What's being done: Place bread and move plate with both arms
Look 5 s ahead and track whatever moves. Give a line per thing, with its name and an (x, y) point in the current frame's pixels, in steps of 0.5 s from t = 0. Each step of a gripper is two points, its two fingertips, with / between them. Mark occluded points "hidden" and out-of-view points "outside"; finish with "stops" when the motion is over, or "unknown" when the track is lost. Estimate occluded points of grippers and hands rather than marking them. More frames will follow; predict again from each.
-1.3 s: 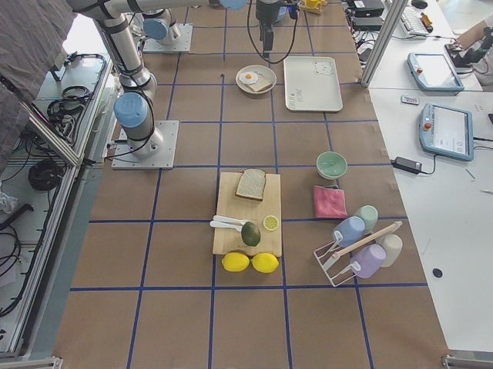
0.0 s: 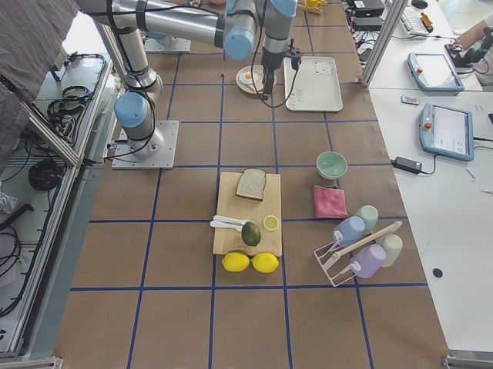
top bread slice: (251, 184) (251, 184) (251, 184) (251, 184) (252, 186) (259, 180) (265, 169) (262, 137) (258, 105) (255, 75) (258, 77)
robot's right gripper: (265, 87)/(264, 102) (266, 140)/(263, 154) (264, 160)/(263, 174) (256, 168)/(255, 180) (254, 173)/(254, 178) (258, 173)/(258, 175) (266, 155)/(266, 157) (264, 108)/(263, 110) (251, 70)/(251, 71) (253, 62)/(253, 63) (257, 65)/(258, 66)

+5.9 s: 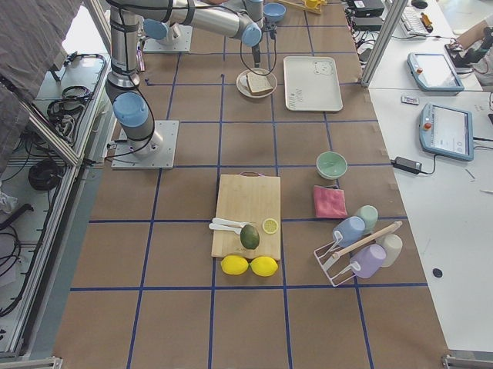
top bread slice: (259, 82) (259, 82) (259, 82) (259, 81) (259, 81) (259, 81) (260, 80) (261, 79) (265, 77) (278, 71) (291, 70)
round cream plate: (257, 83) (257, 83) (257, 83) (257, 83) (257, 83) (257, 83) (257, 82) (259, 80) (262, 78) (275, 72) (287, 71)
fried egg: (249, 81) (249, 81) (249, 81) (249, 81) (249, 81) (249, 81) (250, 80) (251, 78) (254, 76) (267, 71) (279, 70)
robot's left gripper: outside outside (265, 7)/(267, 16) (266, 45)/(268, 55) (260, 61)/(261, 71) (258, 65)/(259, 72) (255, 70)/(255, 72) (255, 71)/(255, 72) (260, 66)/(260, 67) (272, 61)/(272, 61) (285, 58)/(285, 58)
robot's right gripper: (255, 57)/(257, 68) (271, 55)/(273, 68) (273, 43)/(276, 57) (270, 41)/(273, 55) (267, 46)/(271, 60) stops

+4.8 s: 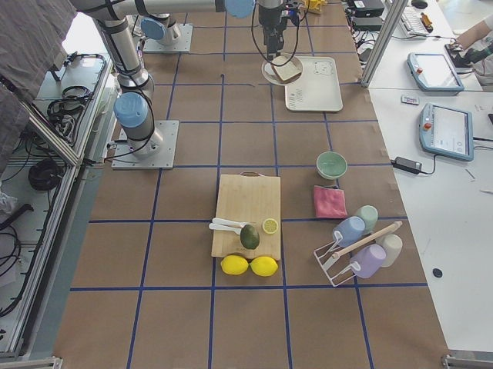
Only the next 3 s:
top bread slice: (286, 68) (296, 72) (306, 75) (311, 77) stops
round cream plate: (282, 69) (292, 73) (303, 76) (308, 78) stops
fried egg: (274, 68) (285, 72) (295, 75) (300, 77) stops
robot's left gripper: (277, 58)/(278, 59) (293, 62)/(293, 62) (301, 69)/(301, 69) (302, 61)/(304, 65) (287, 35)/(291, 43) (266, 12)/(268, 21) outside/(254, 6)

